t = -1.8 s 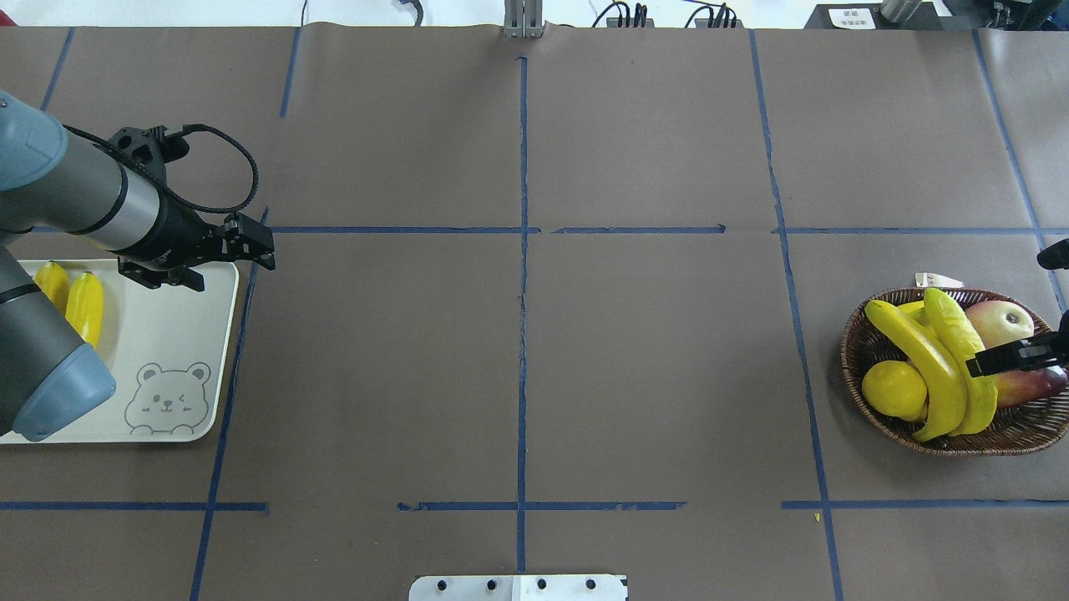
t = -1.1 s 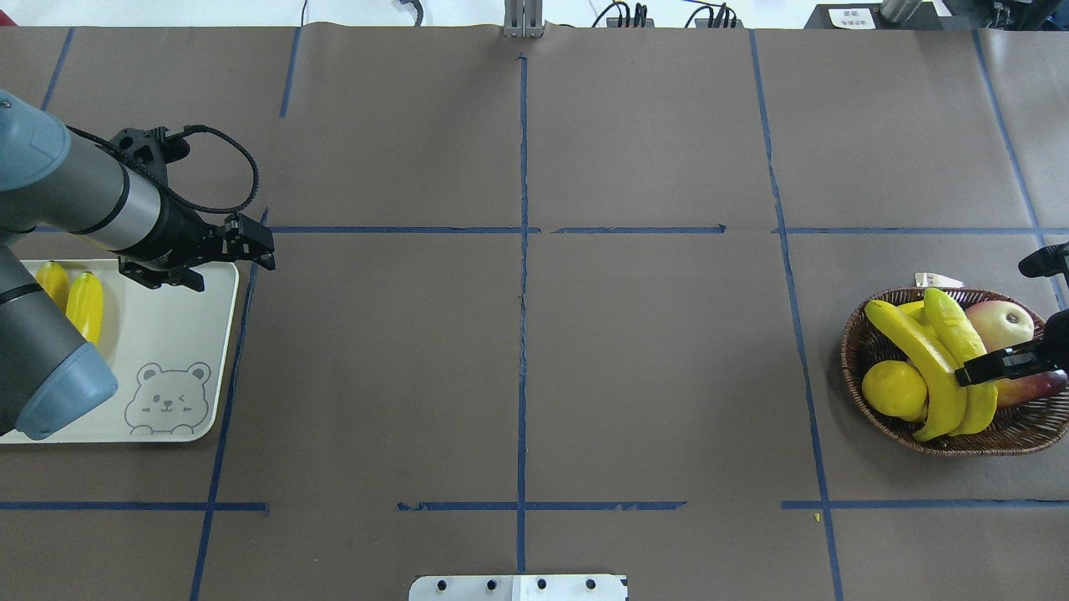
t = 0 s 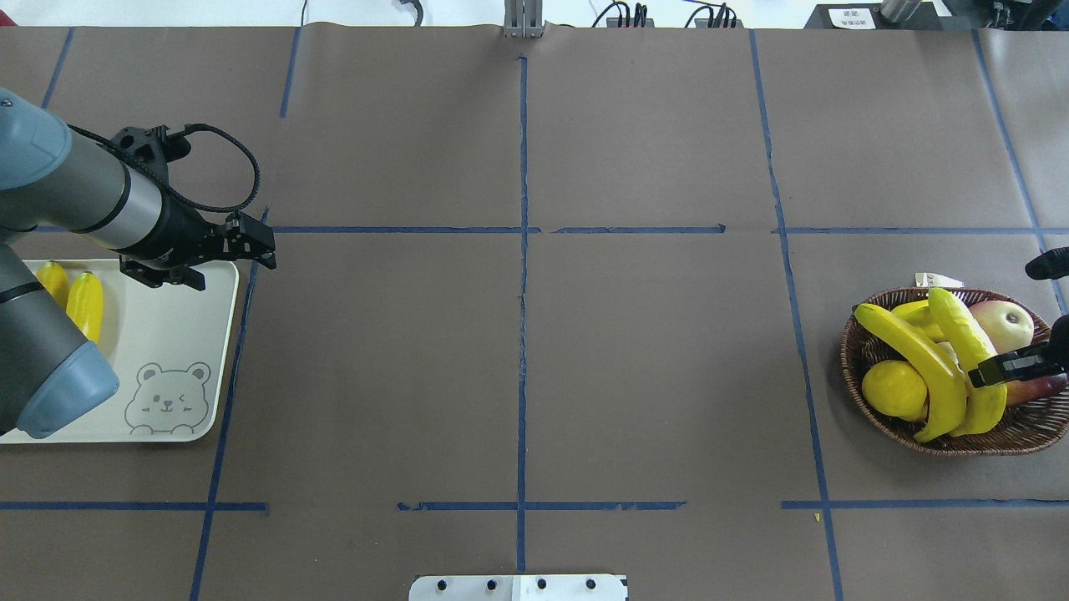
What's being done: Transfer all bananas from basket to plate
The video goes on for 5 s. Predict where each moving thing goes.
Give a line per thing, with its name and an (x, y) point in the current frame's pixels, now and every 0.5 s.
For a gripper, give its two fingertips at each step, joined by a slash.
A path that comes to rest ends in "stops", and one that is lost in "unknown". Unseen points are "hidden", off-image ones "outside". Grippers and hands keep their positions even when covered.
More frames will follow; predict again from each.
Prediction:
yellow banana: (974, 359) (1019, 357) (1050, 314) (915, 244) (788, 246) (665, 289) (542, 332) (521, 337) (519, 335) (480, 319) (365, 287)
robot's left gripper: (206, 282)/(271, 263) (207, 282)/(272, 263) (209, 282)/(274, 262) (239, 281)/(303, 259) (344, 268)/(399, 235) (436, 263)/(485, 219) (495, 295)/(547, 252) (517, 320)/(565, 282) (535, 311)/(555, 296) (512, 296)/(532, 281) (357, 255)/(379, 244)
robot's right gripper: (976, 379)/(998, 374) (1034, 381)/(1056, 376) outside (950, 239)/(967, 242) (715, 243)/(737, 251) (555, 318)/(580, 324) (515, 350)/(541, 354) (512, 351)/(538, 355) (505, 349)/(549, 355) (503, 342)/(573, 352) (545, 333)/(613, 345)

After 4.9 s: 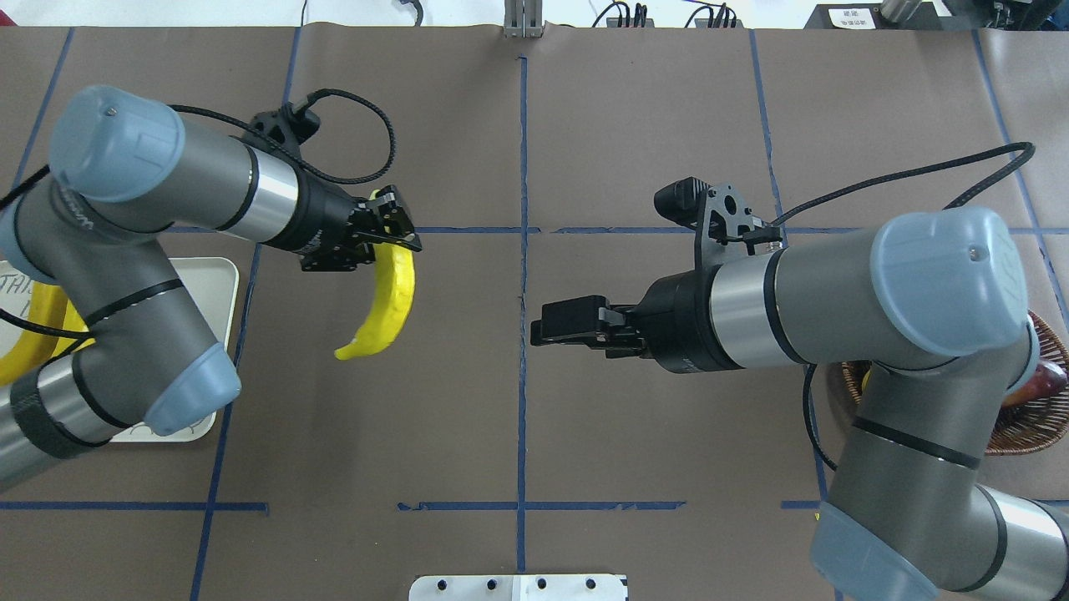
yellow banana: (388, 284) (278, 298) (169, 312) (121, 329) stops
robot's left gripper: (397, 259)/(418, 247) (214, 270)/(237, 262) (135, 292)/(159, 285) (95, 299)/(147, 286) (102, 296)/(168, 279) (127, 293)/(193, 275) (171, 290)/(235, 269) (221, 300)/(282, 274) stops
robot's right gripper: (535, 335)/(604, 347) (563, 329)/(629, 342) (576, 326)/(642, 339) (588, 322)/(654, 337) (675, 307)/(738, 326) (814, 338)/(881, 344) (887, 345)/(945, 341) (914, 342)/(969, 337) (914, 354)/(968, 349) (908, 371)/(961, 366) (917, 379)/(940, 376)

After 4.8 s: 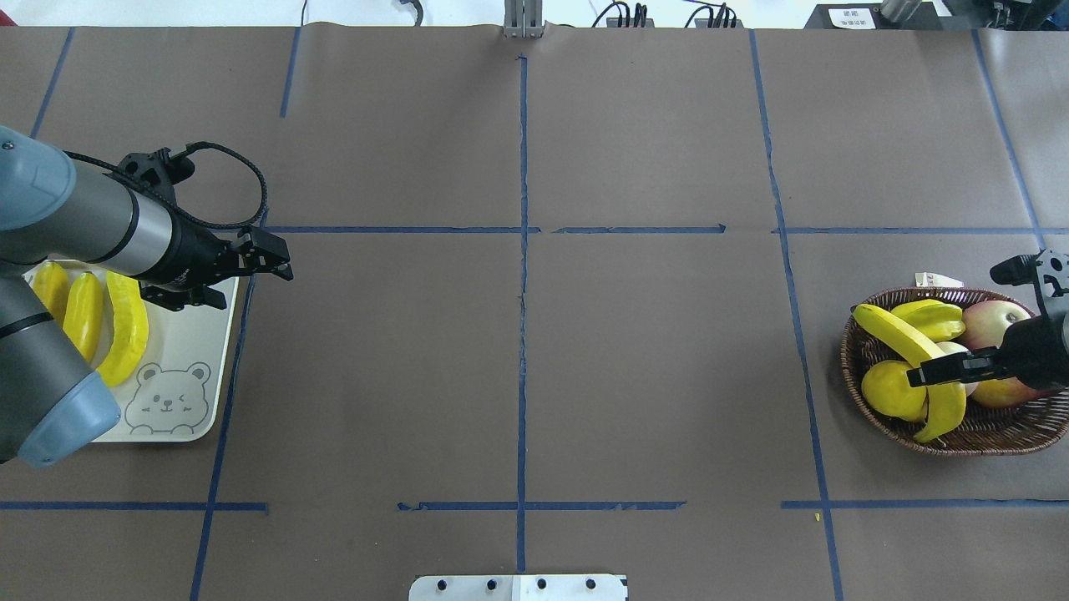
yellow banana: (925, 364) (933, 361) (944, 319) (841, 265) (667, 281) (553, 324) (517, 336) (509, 336) (510, 335) (514, 334) (470, 333)
robot's left gripper: (227, 300)/(288, 274) (230, 298)/(291, 272) (245, 293)/(305, 266) (330, 288)/(388, 255) (396, 285)/(449, 245) (456, 285)/(506, 243) (481, 285)/(529, 245) (493, 300)/(540, 262) (497, 306)/(542, 271) (513, 301)/(532, 286) (483, 303)/(502, 289)
robot's right gripper: (911, 377)/(953, 373) (925, 378)/(947, 376) (951, 337)/(970, 337) (827, 273)/(845, 276) (647, 291)/(667, 296) (537, 348)/(560, 351) (502, 356)/(527, 359) (500, 356)/(525, 359) (500, 357)/(525, 360) (496, 355)/(535, 360) (494, 352)/(558, 360)

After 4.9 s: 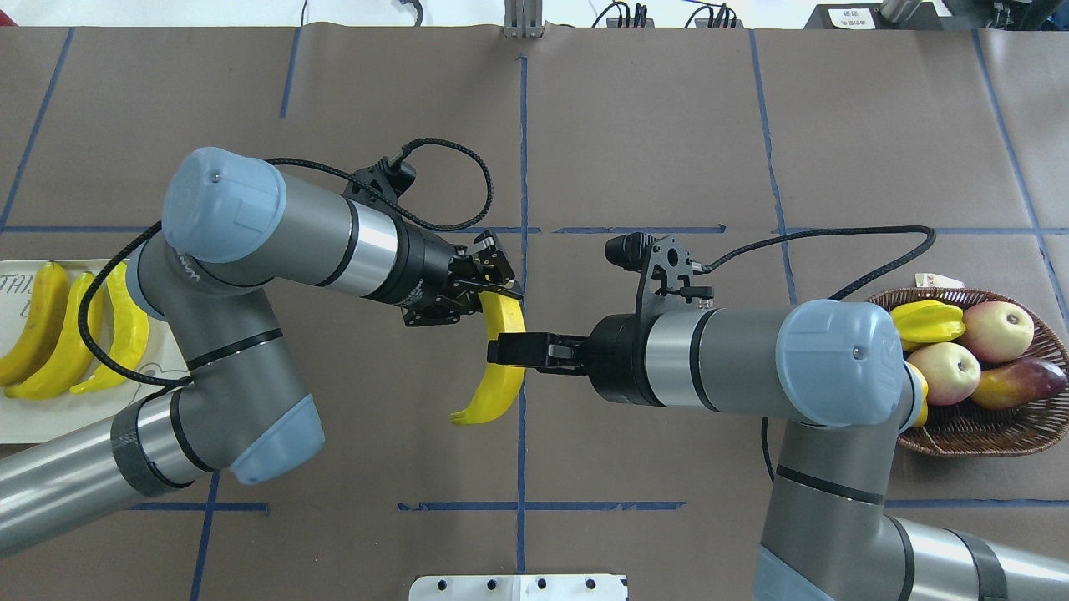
yellow banana: (499, 342) (354, 299) (190, 316) (158, 335) (174, 341) stops
robot's left gripper: (498, 305)/(517, 291) (369, 265)/(387, 252) (184, 287)/(204, 280) (156, 305)/(179, 299) (143, 312)/(197, 299) (115, 282)/(176, 270) outside/(26, 218) outside outside outside outside
robot's right gripper: (492, 352)/(556, 360) (513, 347)/(580, 356) (535, 330)/(603, 342) (544, 326)/(612, 339) (585, 291)/(652, 306) (727, 223)/(796, 224) (935, 169)/(999, 152) outside outside outside outside

